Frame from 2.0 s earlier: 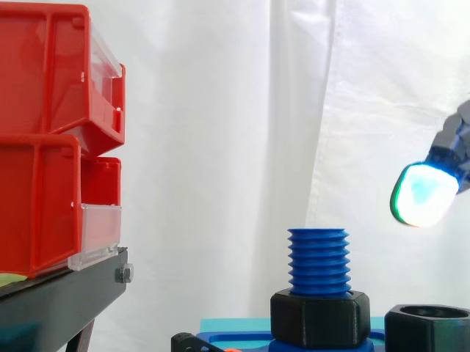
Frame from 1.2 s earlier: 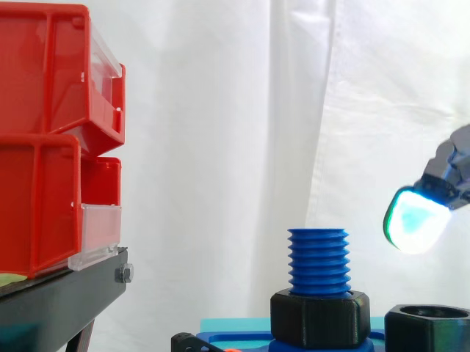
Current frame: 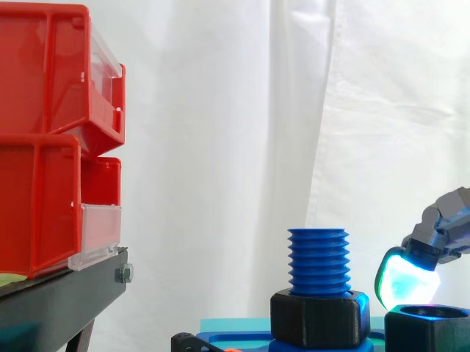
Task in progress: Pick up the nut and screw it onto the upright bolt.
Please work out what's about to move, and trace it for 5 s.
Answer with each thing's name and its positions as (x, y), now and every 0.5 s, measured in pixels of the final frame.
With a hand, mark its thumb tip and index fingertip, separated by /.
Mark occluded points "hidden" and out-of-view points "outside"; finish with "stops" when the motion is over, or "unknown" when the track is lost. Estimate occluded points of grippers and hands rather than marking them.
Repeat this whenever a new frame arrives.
black hex nut: (434, 332) (434, 332) (436, 331) (438, 314) (462, 264) (419, 146) (321, 112) (314, 158) (326, 194) (315, 184) (316, 189)
five-fingered robot hand: (469, 312)/(401, 312) (469, 323)/(408, 320) (469, 334)/(418, 325) (469, 316)/(422, 312) (469, 257)/(447, 272) (454, 122)/(389, 170) (360, 85)/(296, 143) (353, 135)/(288, 181) (367, 174)/(301, 210) (354, 165)/(291, 203) (356, 170)/(292, 207)

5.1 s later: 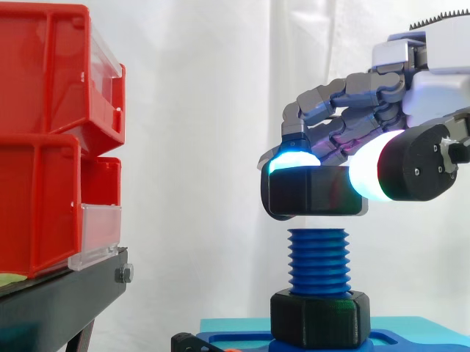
black hex nut: (316, 191) (318, 191) (317, 195) (312, 208) (314, 211) (316, 215) (317, 219) stops
five-fingered robot hand: (358, 172)/(292, 208) (360, 171)/(293, 208) (358, 175)/(293, 212) (351, 190)/(289, 225) (354, 195)/(291, 229) (357, 200)/(293, 233) (361, 205)/(295, 238) (361, 208)/(296, 245) (355, 193)/(285, 242) (346, 157)/(269, 232) (342, 125)/(264, 216)

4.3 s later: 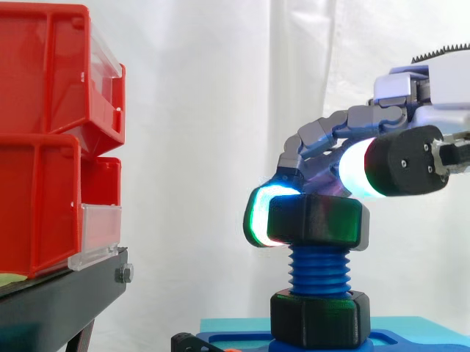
five-fingered robot hand: (347, 170)/(270, 238) (344, 138)/(266, 222) (340, 106)/(262, 207) (337, 84)/(260, 197) (338, 104)/(269, 207) (337, 122)/(290, 216) (335, 141)/(312, 225) (326, 117)/(308, 221) (314, 50)/(256, 182) (323, 5)/(229, 158) (344, 23)/(235, 187)

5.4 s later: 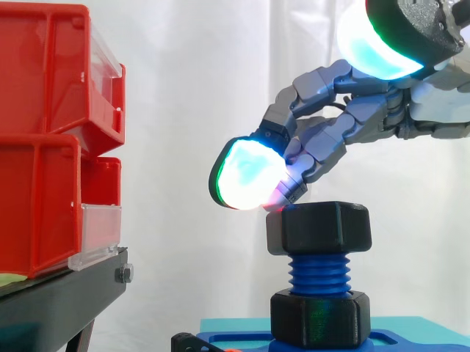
black hex nut: (319, 228) (319, 228) (321, 230) (326, 233) (324, 236) (322, 235) (322, 235) (322, 235) (323, 234) (325, 235) (320, 239)
five-fingered robot hand: (347, 40)/(242, 202) (347, 65)/(249, 212) (347, 91)/(261, 222) (345, 119)/(291, 231) (343, 124)/(312, 231) (334, 79)/(262, 191) (338, 38)/(231, 169) (351, 52)/(233, 190) (355, 79)/(248, 215) (346, 110)/(271, 230) (343, 133)/(324, 239)

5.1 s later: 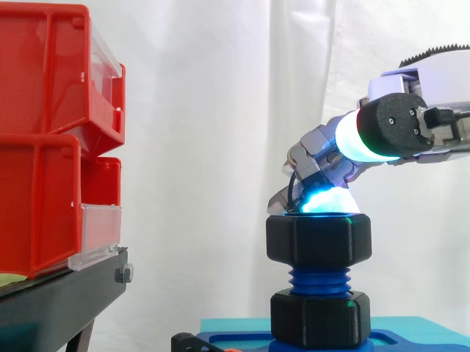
five-fingered robot hand: (343, 137)/(336, 241) (334, 94)/(279, 204) (336, 54)/(251, 179) (345, 53)/(252, 186) (352, 95)/(264, 216) (351, 112)/(278, 221) (346, 125)/(300, 223) (341, 138)/(322, 226) (324, 127)/(263, 223) (315, 132)/(232, 232) (315, 150)/(241, 251)

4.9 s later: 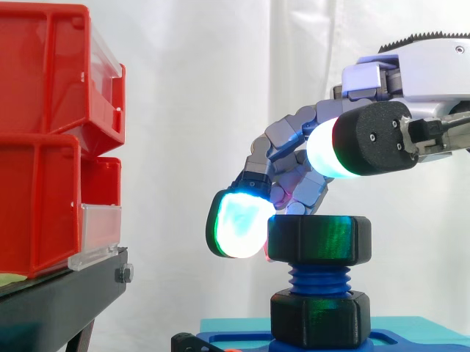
five-fingered robot hand: (315, 150)/(240, 251) (314, 149)/(246, 251) (316, 147)/(252, 250) (320, 161)/(263, 256) (329, 186)/(305, 277) (316, 140)/(277, 238) (311, 111)/(249, 221) (315, 104)/(233, 229) (319, 110)/(225, 239) (330, 148)/(230, 257) (340, 186)/(250, 282)

